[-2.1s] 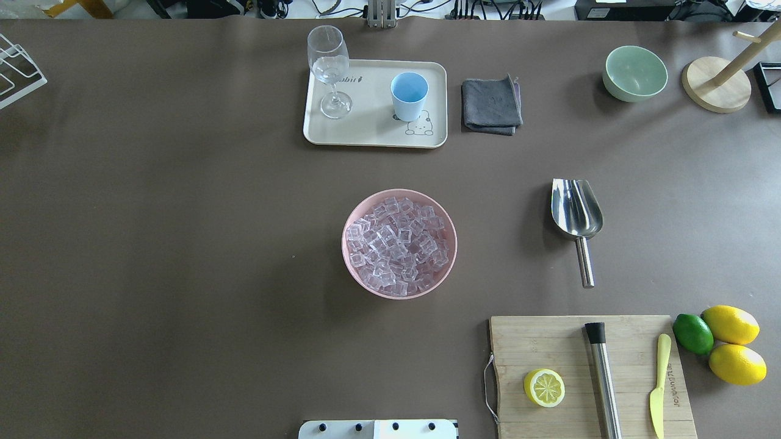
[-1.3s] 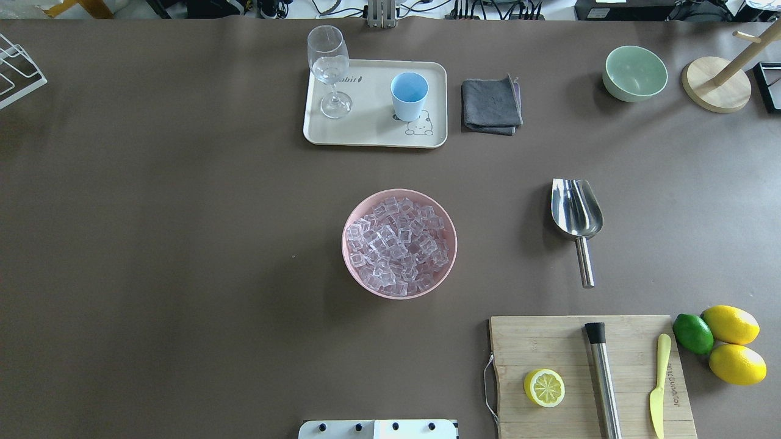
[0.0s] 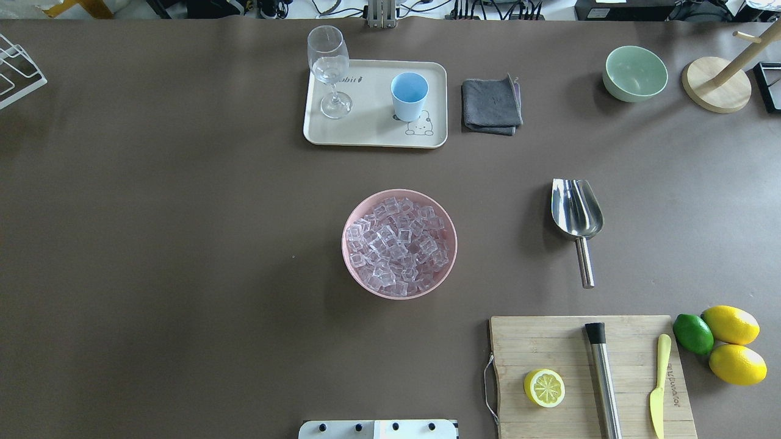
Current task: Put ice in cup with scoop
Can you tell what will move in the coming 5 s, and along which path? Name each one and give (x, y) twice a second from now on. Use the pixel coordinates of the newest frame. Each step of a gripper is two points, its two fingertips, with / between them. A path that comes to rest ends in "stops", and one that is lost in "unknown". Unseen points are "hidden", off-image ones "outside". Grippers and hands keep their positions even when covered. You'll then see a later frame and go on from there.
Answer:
metal ice scoop: (578, 222) (578, 222) (578, 222) (578, 222) (578, 222) (578, 222) (579, 221) (581, 219) (582, 217) (614, 182) (621, 169)
robot's left gripper: outside outside (24, 147)/(46, 176) (125, 157)/(137, 198) (220, 192)/(223, 240) (276, 226)/(273, 274) (295, 224)/(291, 271) (298, 219)/(296, 265) (303, 215)/(300, 261) (309, 216)/(306, 261) (314, 215)/(311, 260)
robot's right gripper: outside (683, 189)/(736, 193) (606, 216)/(658, 222) (569, 249)/(618, 252) (560, 258)/(607, 261) (564, 270)/(600, 273) (574, 274)/(593, 276) (575, 274)/(590, 276) (578, 272)/(589, 273) (633, 239)/(644, 236) (661, 225)/(670, 218)

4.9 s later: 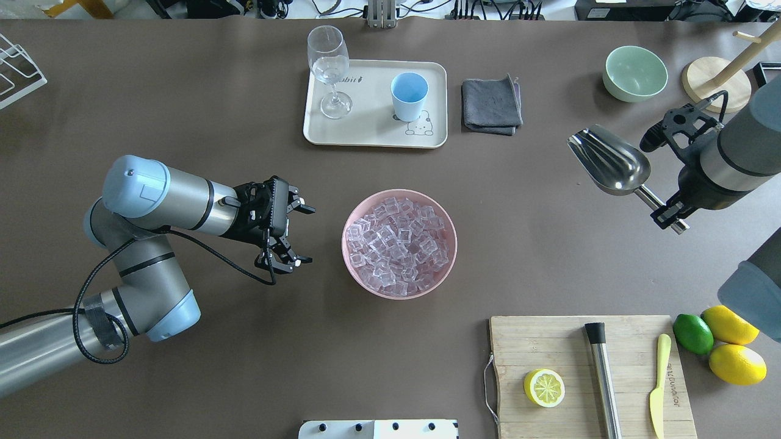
metal ice scoop: (620, 169) (631, 168) (642, 166) (644, 174) (627, 198) (585, 201) (537, 202) (505, 205) (476, 207) (452, 211) (436, 227)
robot's right gripper: (659, 225)/(668, 218) (697, 214)/(705, 205) (726, 188)/(731, 177) (734, 193)/(736, 180) (717, 215)/(718, 201) (675, 218)/(677, 204) (597, 219)/(600, 206) (564, 230)/(567, 217) (533, 227)/(537, 213) (513, 240)/(518, 227) (498, 270)/(504, 257)

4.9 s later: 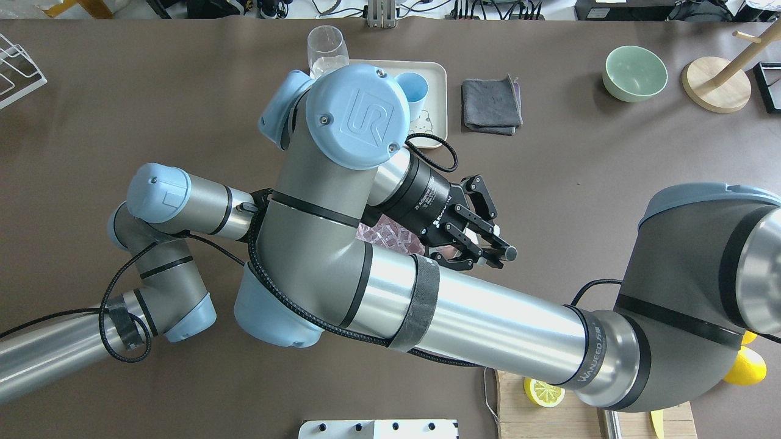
metal ice scoop: (437, 224) (431, 242) (429, 250) (422, 249) (422, 248) (434, 250) (434, 250) (435, 252) (438, 256) (438, 260) (435, 262)
robot's right gripper: (500, 266)/(505, 253) (490, 288)/(496, 274) (487, 293)/(493, 280) (477, 289)/(482, 277) (477, 284)/(482, 272) (499, 284)/(503, 272) (493, 281)/(496, 269) (499, 279)/(503, 268) (505, 279)/(508, 268) (502, 279)/(505, 267) (497, 277)/(499, 266)

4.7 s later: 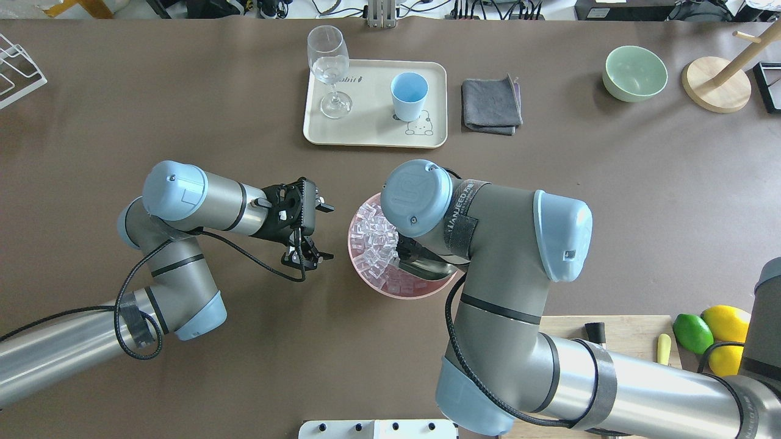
metal ice scoop: (437, 261) (434, 262) (432, 263) (430, 263) (425, 261) (423, 262) (421, 261) (423, 249) (425, 237) (446, 192) (474, 149)
small heap of clear ice cubes: (383, 248) (384, 248) (385, 248) (393, 250) (403, 253) (403, 255) (404, 255) (406, 244) (409, 233) (429, 186) (459, 142)
robot's right gripper: (500, 278)/(503, 267) (495, 277)/(498, 266) (496, 277)/(498, 266) (493, 278)/(495, 267) (490, 280)/(492, 269) (486, 284)/(489, 273) (485, 288)/(488, 277) (490, 280)/(492, 269) (492, 265)/(495, 254) (508, 227)/(512, 218) (520, 203)/(527, 196)

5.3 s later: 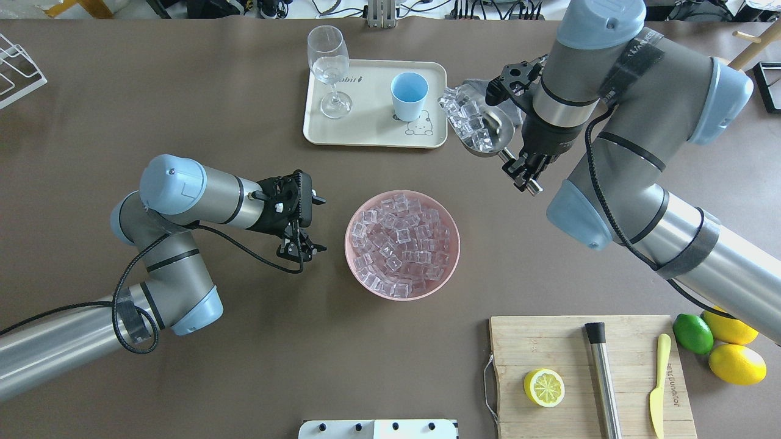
metal ice scoop: (484, 128) (485, 111) (450, 90) (424, 64) (430, 74) (425, 84) (417, 90) (414, 95) (419, 96) (421, 96) (412, 92)
small heap of clear ice cubes: (469, 119) (475, 100) (440, 79) (412, 49) hidden hidden hidden (412, 84) (416, 85) (417, 85) (409, 80)
robot's right gripper: (519, 188)/(527, 183) (520, 178)/(529, 173) (473, 151)/(483, 146) (436, 117)/(447, 114) (438, 131)/(449, 130) (429, 143)/(441, 143) (409, 147)/(421, 147) (402, 150)/(414, 152) (414, 151)/(426, 153) (417, 151)/(429, 152) (405, 141)/(417, 144)

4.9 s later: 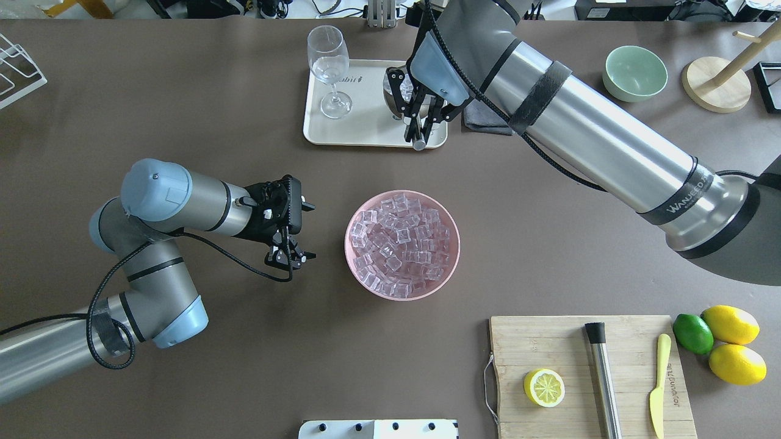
metal ice scoop: (412, 93) (407, 84) (409, 87) (411, 90) (412, 88) (412, 86) (413, 86) (415, 89) (416, 92) (418, 94) (431, 93)
robot's right gripper: (407, 143)/(419, 146) (403, 127)/(414, 131) (405, 128)/(416, 133) (411, 133)/(421, 138) (411, 125)/(422, 131) (411, 124)/(421, 130) (408, 123)/(418, 130) (411, 126)/(421, 133) (416, 129)/(425, 136) (417, 130)/(427, 137) (428, 136)/(437, 141)

